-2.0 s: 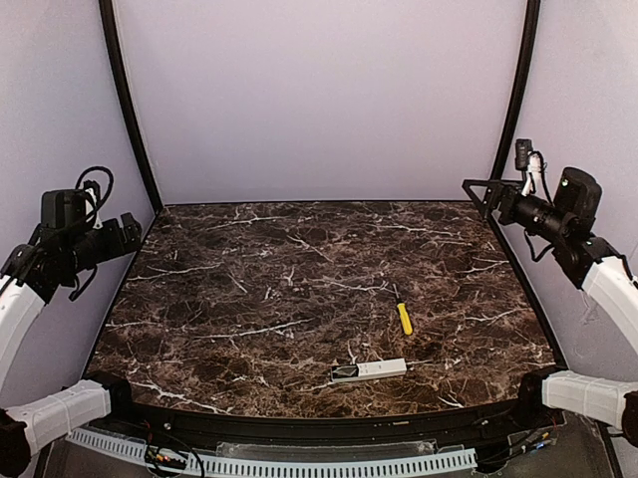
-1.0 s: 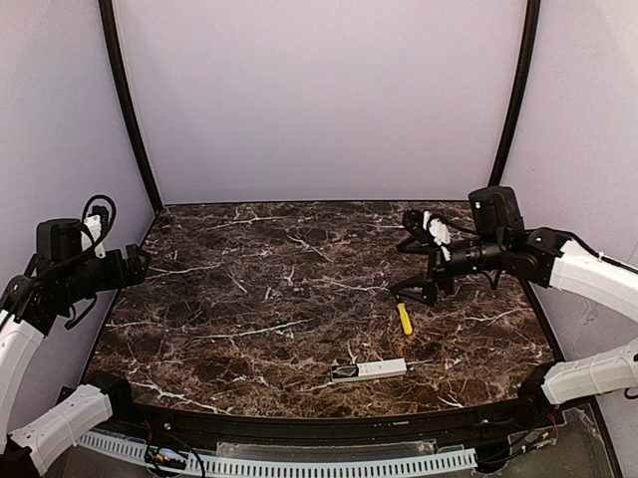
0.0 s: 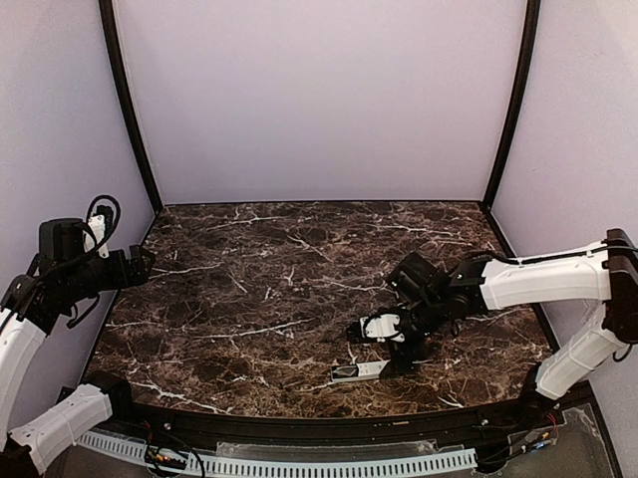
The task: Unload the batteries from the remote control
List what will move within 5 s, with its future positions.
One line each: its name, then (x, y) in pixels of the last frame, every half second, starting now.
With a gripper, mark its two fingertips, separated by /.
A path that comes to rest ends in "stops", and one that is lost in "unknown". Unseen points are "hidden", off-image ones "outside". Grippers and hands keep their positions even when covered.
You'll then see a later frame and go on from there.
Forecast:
white remote control: (369, 370) (369, 370) (368, 370) (352, 355) (332, 341) (321, 332) (311, 325) (310, 322) (307, 314) (306, 301) (305, 287)
robot's left gripper: (118, 262)/(154, 257) (118, 262)/(154, 257) (119, 263)/(154, 258) (136, 260)/(168, 258) (196, 267)/(212, 271) (241, 277)/(238, 292) (279, 293)/(276, 310) (291, 302)/(291, 308) (286, 294)/(290, 299) (277, 285)/(284, 285) (277, 271)/(282, 267)
robot's right gripper: (382, 376)/(375, 338) (387, 386)/(381, 355) (383, 377)/(381, 365) (367, 364)/(366, 352) (340, 343)/(340, 331) (332, 345)/(330, 335) (323, 345)/(321, 337) (325, 346)/(324, 339) (325, 339)/(330, 308) (340, 331)/(348, 285) (331, 333)/(343, 282)

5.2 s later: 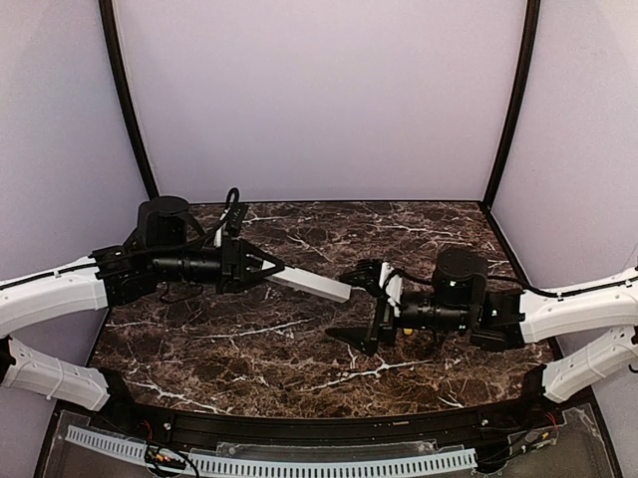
white remote control: (305, 283) (305, 280) (308, 279) (308, 282) (309, 290) (321, 293) (330, 291) (330, 286) (323, 282) (319, 279) (316, 277)
white battery cover: (304, 286) (304, 284) (307, 283) (307, 286) (308, 294) (320, 294) (329, 291) (330, 285) (323, 280) (319, 275) (316, 273)
robot's left gripper: (277, 271)/(282, 265) (277, 271)/(281, 264) (280, 270)/(283, 262) (279, 270)/(282, 263) (278, 274)/(283, 263) (248, 252)/(266, 249) (212, 233)/(238, 252) (239, 258)/(249, 294) (266, 254)/(267, 298) (277, 251)/(276, 289) (279, 256)/(278, 286)
robot's right gripper: (327, 333)/(339, 281) (320, 328)/(332, 278) (319, 318)/(335, 271) (323, 307)/(329, 285) (327, 307)/(330, 295) (340, 323)/(343, 313) (355, 295)/(356, 293) (358, 294)/(355, 296) (350, 287)/(348, 292) (346, 282)/(343, 288) (345, 282)/(341, 287)

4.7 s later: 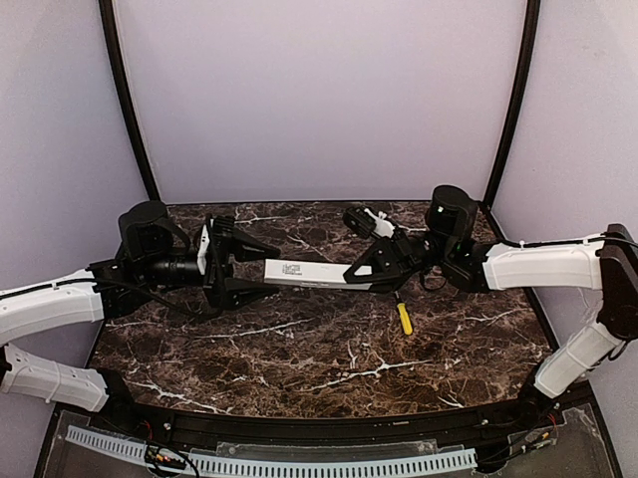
white remote control: (318, 277) (315, 277) (314, 273) (311, 273) (308, 272) (304, 268) (301, 265) (301, 265) stops
white battery cover: (318, 273) (315, 274) (314, 269) (311, 269) (308, 268) (304, 264) (301, 261) (301, 261) stops
robot's left gripper: (279, 253)/(278, 289) (279, 258)/(278, 285) (279, 260)/(277, 289) (278, 257)/(276, 290) (277, 262)/(276, 281) (270, 258)/(269, 277) (264, 255)/(264, 273) (269, 259)/(271, 274) (270, 260)/(272, 276) stops
robot's right gripper: (346, 281)/(343, 287) (342, 282)/(339, 288) (342, 277)/(338, 284) (339, 277)/(335, 284) (337, 277)/(333, 283) (332, 264)/(325, 288) (330, 255)/(331, 278) (328, 259)/(331, 275) (328, 260)/(331, 274) (329, 260)/(330, 270) (331, 264)/(332, 273)

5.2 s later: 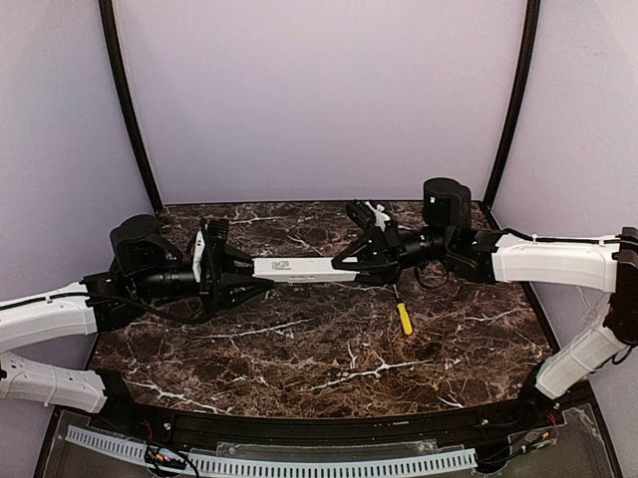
robot's right gripper: (333, 266)/(333, 275) (333, 266)/(335, 284) (329, 258)/(332, 277) (329, 266)/(331, 279) (336, 273)/(338, 285) (343, 267)/(347, 283) (352, 265)/(354, 278) (349, 267)/(351, 277) (350, 270)/(351, 275) stops

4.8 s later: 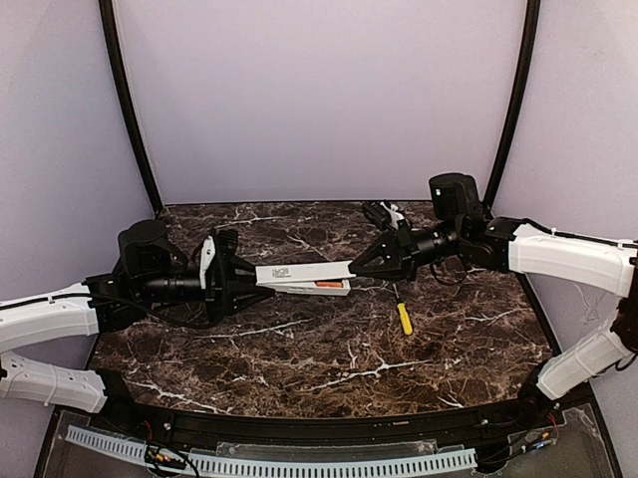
white remote control: (303, 283) (303, 283) (303, 282) (303, 282) (301, 279) (296, 275) (281, 264) (273, 260) (273, 262) stops
white battery cover: (305, 272) (304, 270) (306, 265) (304, 255) (323, 231) (363, 217) (406, 227) (429, 232) hidden hidden hidden
orange battery: (329, 285) (329, 284) (329, 284) (329, 283) (326, 281) (321, 277) (305, 265) (296, 260) (296, 263) stops
dark blue battery: hidden (329, 280) (328, 278) (328, 277) (325, 275) (319, 271) (303, 260) (295, 256) (294, 259) stops
robot's left gripper: (272, 276)/(274, 292) (272, 276)/(274, 292) (272, 275)/(274, 291) (272, 275)/(274, 291) (269, 272)/(271, 288) (266, 264)/(269, 280) (252, 256)/(258, 267) (248, 260)/(255, 271) stops
robot's right gripper: (350, 271)/(351, 272) (351, 270)/(351, 270) (353, 266)/(353, 266) (352, 255)/(352, 255) (356, 234)/(356, 234) (397, 221)/(397, 221) (436, 229)/(436, 229) (447, 244)/(447, 244) (451, 272)/(451, 272) (449, 283)/(451, 280) (445, 290)/(452, 281)

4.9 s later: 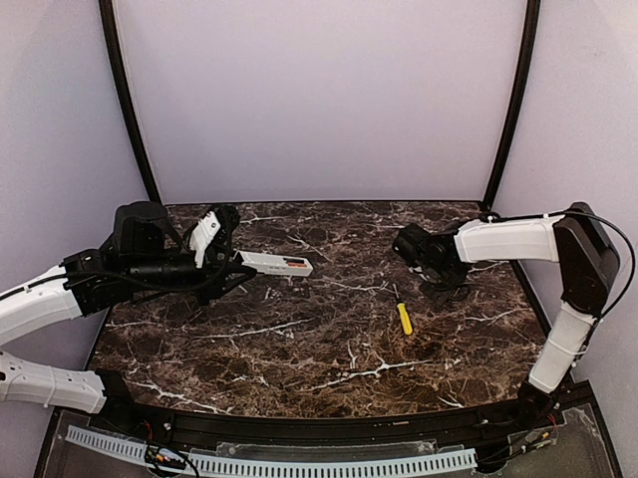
white remote control: (273, 264) (277, 271) (280, 285) (282, 284) (282, 282) (282, 282) (282, 282) (290, 269) (300, 253) (306, 247) (307, 250)
orange battery: (296, 265) (300, 272) (306, 287) (310, 285) (310, 283) (311, 283) (311, 283) (318, 272) (329, 257) (335, 252) (336, 254)
dark blue battery: (294, 261) (299, 268) (305, 282) (309, 278) (309, 276) (310, 276) (310, 276) (317, 264) (328, 248) (334, 243) (335, 245)
robot's left gripper: (248, 260)/(255, 272) (250, 266)/(256, 279) (251, 279)/(253, 294) (250, 279)/(252, 296) (250, 277)/(252, 295) (249, 275)/(251, 293) (249, 275)/(251, 293) (248, 259)/(254, 309) (264, 241)/(268, 272) (286, 252)/(288, 261) (298, 247)/(299, 249)
robot's right gripper: (447, 290)/(453, 282) (427, 280)/(441, 269) (378, 262)/(394, 257) (350, 249)/(350, 263) (329, 265)/(325, 276) (324, 272)/(320, 281) (321, 277)/(319, 281) (324, 275)/(322, 278) (343, 244)/(341, 246) (349, 243)/(347, 244) (348, 245)/(346, 246)

